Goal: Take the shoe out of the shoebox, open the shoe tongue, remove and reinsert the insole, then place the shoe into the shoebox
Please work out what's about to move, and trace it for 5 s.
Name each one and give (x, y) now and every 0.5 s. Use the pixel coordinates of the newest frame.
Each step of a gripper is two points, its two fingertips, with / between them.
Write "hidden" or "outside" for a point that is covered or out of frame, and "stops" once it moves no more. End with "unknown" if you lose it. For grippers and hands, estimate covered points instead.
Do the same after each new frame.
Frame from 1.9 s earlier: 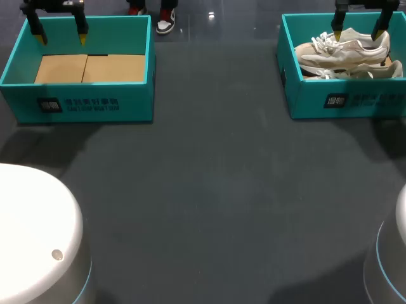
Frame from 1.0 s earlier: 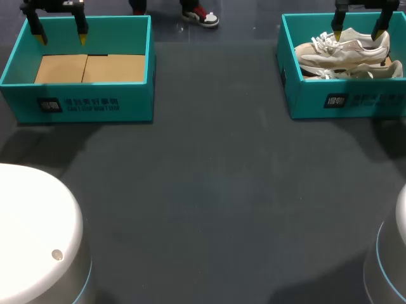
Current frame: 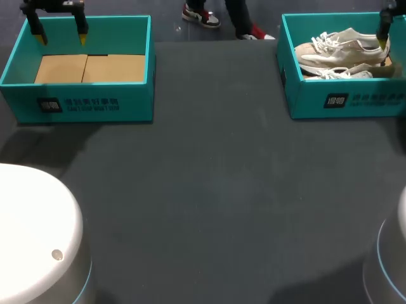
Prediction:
white sneaker: (351, 81) (351, 81) (351, 81) (351, 81) (351, 81) (351, 81) (352, 80) (355, 72) (359, 57) (370, 37) (378, 29)
robot's right gripper: (383, 50)/outside (386, 61)/outside (389, 67)/outside (387, 75)/outside (385, 79)/(404, 77) (385, 83)/(402, 82) (391, 79)/(400, 79) (397, 66)/(405, 66) outside outside outside

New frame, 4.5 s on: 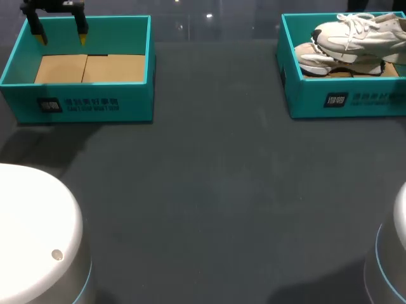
white sneaker: (370, 37) (378, 29) (385, 22) (392, 14) (356, 42) (321, 70) (298, 90) (289, 97) (283, 110) (256, 148) (238, 155)
robot's right gripper: outside outside outside outside outside (386, 69)/(393, 69) (358, 95)/(365, 95) (356, 95)/(363, 95) (352, 111)/(359, 112) (325, 144)/(331, 144) (302, 156)/(308, 156)

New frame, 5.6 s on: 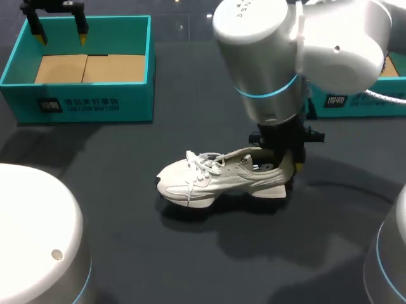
white sneaker: (226, 177) (217, 186) (212, 195) (213, 200) stops
robot's right gripper: (290, 166)/(295, 166) (279, 177)/(284, 177) (272, 185)/(277, 185) (272, 192)/(277, 191) (265, 190)/(278, 190) (249, 176)/(287, 180) (251, 174)/(290, 169) (273, 174)/(304, 160) (285, 180)/(299, 161) (299, 189)/(294, 168) (302, 187)/(298, 165)

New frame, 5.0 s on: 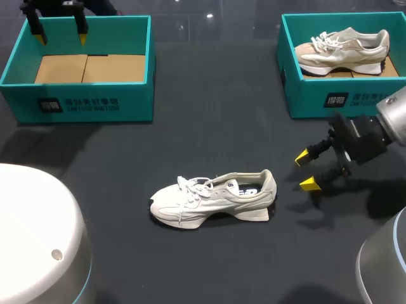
robot's right gripper: (302, 187)/(298, 165) (314, 203)/(310, 176) (311, 208)/(310, 181) (307, 209)/(307, 181) (289, 209)/(290, 182) (278, 209)/(280, 182) (269, 212)/(270, 184) (264, 211)/(264, 183) (260, 210)/(259, 182) (255, 213)/(254, 185) (253, 215)/(251, 186)

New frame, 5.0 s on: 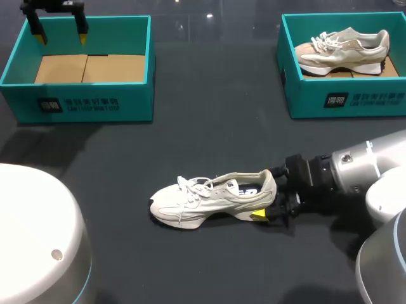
robot's left gripper: (49, 43)/(83, 43) (49, 43)/(83, 43) (49, 43)/(83, 43) (53, 44)/(87, 42) (79, 67)/(115, 64) (87, 72)/(124, 71) (123, 119)/(162, 119) (146, 139)/(186, 140) (165, 148)/(204, 151) (203, 159)/(241, 164) (215, 171)/(252, 175)

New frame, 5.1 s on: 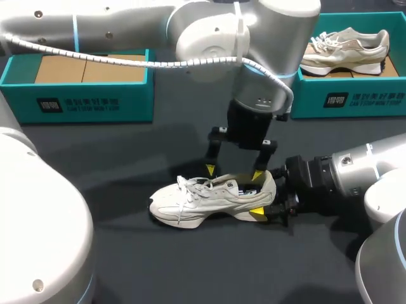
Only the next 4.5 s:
robot's left gripper: (215, 173)/(251, 176) (207, 181)/(242, 185) (206, 182)/(239, 186) (199, 187)/(229, 194) (200, 187)/(221, 191) (202, 188)/(209, 188) (195, 186)/(209, 187) (209, 182)/(210, 182) (196, 184)/(198, 184) (170, 187)/(171, 187)

